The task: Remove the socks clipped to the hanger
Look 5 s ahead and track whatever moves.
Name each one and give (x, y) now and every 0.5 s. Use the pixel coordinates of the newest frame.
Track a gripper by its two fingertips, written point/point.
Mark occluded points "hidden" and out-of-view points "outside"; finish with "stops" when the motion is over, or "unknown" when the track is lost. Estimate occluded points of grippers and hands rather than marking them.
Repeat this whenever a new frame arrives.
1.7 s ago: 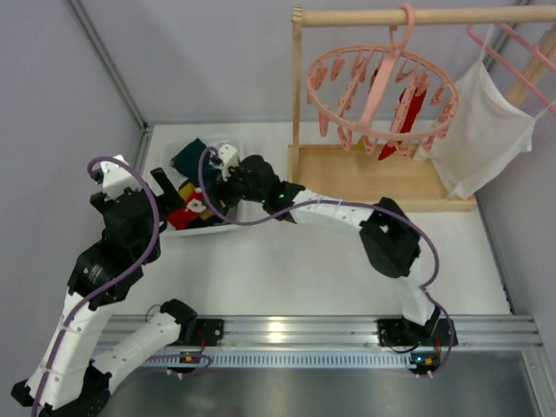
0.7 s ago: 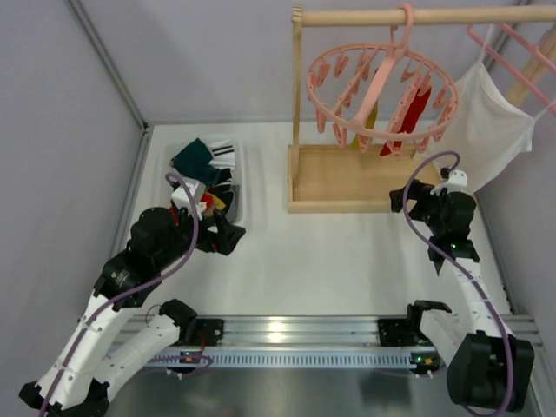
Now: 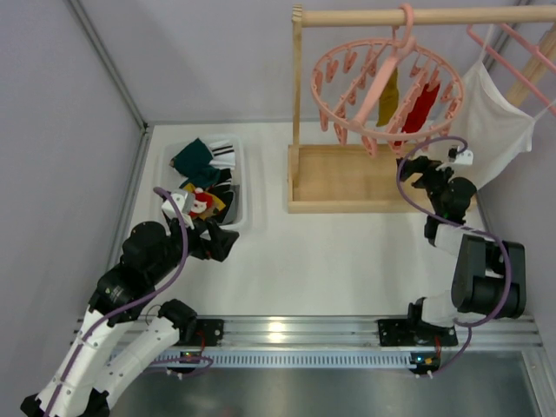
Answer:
red sock: (419, 111) (420, 110) (422, 108) (421, 106) (419, 101) (416, 101) (407, 122) (409, 135) (409, 147) (398, 159) (379, 171)
mustard yellow sock: (388, 97) (388, 97) (384, 100) (374, 97) (369, 97) (370, 95) (363, 109) (381, 109) (404, 109) (419, 115) (422, 134)
pink round clip hanger: (387, 87) (387, 87) (386, 87) (386, 90) (386, 89) (385, 89) (379, 95) (378, 93) (379, 89) (382, 86) (380, 84)
robot's left gripper: (209, 225)/(237, 233) (210, 225)/(238, 234) (211, 226)/(239, 234) (213, 226)/(241, 234) (214, 226)/(242, 234) (215, 226)/(243, 233) (215, 226)/(243, 234) (215, 226)/(243, 233) (214, 225)/(242, 233) (211, 224)/(239, 231) (206, 211)/(236, 215)
robot's right gripper: (399, 157)/(424, 160) (398, 144)/(422, 143) (400, 139)/(422, 134) (398, 137)/(416, 133) (390, 128)/(409, 124) (390, 115)/(400, 111) (391, 133)/(391, 133) (395, 140)/(396, 140) (389, 157)/(389, 157) (369, 164)/(370, 164) (349, 176)/(350, 176)

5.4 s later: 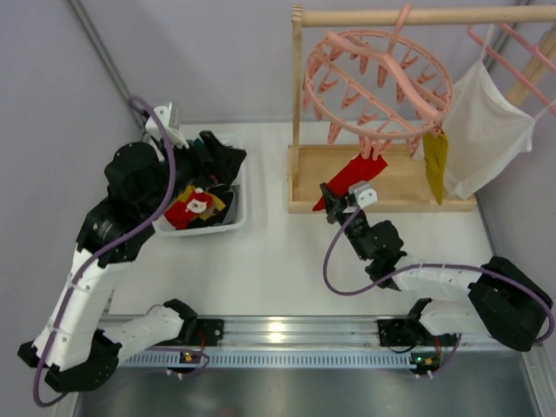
red sock: (352, 177) (329, 175) (318, 180) (313, 181) (312, 183) (311, 184) (313, 216) (313, 236) (245, 204) (206, 178) (195, 173)
mustard yellow sock: (435, 164) (397, 172) (384, 184) (384, 179) (389, 183) (387, 183) (387, 175) (396, 190) (390, 176) (394, 177) (391, 173)
pink round clip hanger: (379, 83) (391, 85) stops
robot's left gripper: (212, 151)/(244, 152) (297, 125)/(337, 137) (317, 128)/(354, 141) (314, 123)/(347, 134) (320, 125)/(344, 133) (328, 126)/(337, 130) (320, 126)/(343, 136) (252, 142)/(292, 148) (165, 199)/(203, 191) (146, 218)/(183, 206) (155, 218)/(191, 209)
robot's right gripper: (321, 183)/(322, 183) (301, 183)/(302, 183) (296, 187)/(297, 186) (289, 188)/(290, 188) (288, 188)/(288, 188) (287, 190)/(287, 189) (299, 210)/(300, 210) (302, 231)/(303, 231) (233, 207)/(233, 206) (184, 180)/(198, 164) (233, 198)/(252, 175)

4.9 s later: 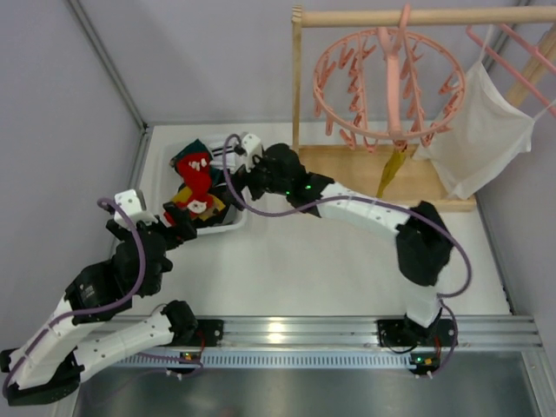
mustard yellow sock: (391, 172) (394, 178) (391, 177) (392, 180) (393, 174) (383, 176) (378, 177) (374, 178) stops
robot's left gripper: (152, 219)/(187, 208) (228, 219)/(259, 223) (321, 224)/(348, 242) (367, 196)/(395, 214) (387, 190)/(388, 190) (375, 198)/(375, 198) (375, 202)/(375, 202) stops
robot's right gripper: (224, 197)/(243, 175) (312, 243)/(330, 218) (401, 230)/(423, 217) (414, 225)/(439, 220) (416, 217)/(444, 216) (404, 183)/(439, 181) (371, 150)/(400, 146) (366, 144)/(390, 141) (370, 142)/(389, 140) (368, 146)/(380, 145) (374, 142)/(380, 142)

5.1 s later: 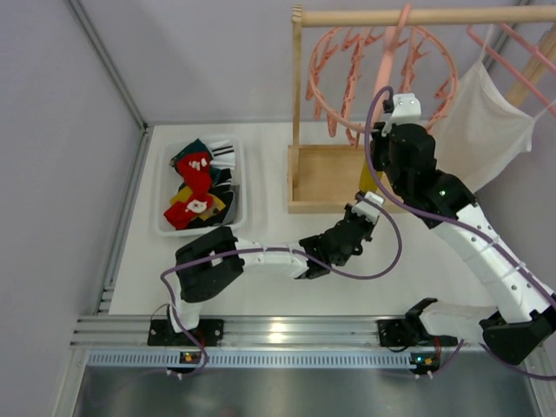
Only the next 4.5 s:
mustard yellow sock: (370, 179) (332, 213) (290, 209) (254, 195) (218, 180) (221, 168) stops
pink round clip hanger: (383, 77) (392, 79) (388, 89) stops
robot's left gripper: (374, 208)/(374, 208) (333, 212)/(333, 212) (283, 199)/(283, 199) (208, 156)/(208, 156) (198, 160)/(211, 155) (168, 164)/(199, 151) (165, 205)/(198, 202) (162, 228)/(196, 232) stops
robot's right gripper: (374, 142)/(380, 142) (365, 146)/(385, 144) (368, 180)/(404, 172) (365, 211)/(397, 201) (362, 220)/(392, 209) (364, 218)/(395, 210) (381, 214)/(416, 210) (408, 219)/(446, 216) (413, 223)/(453, 220) (415, 222)/(455, 219)

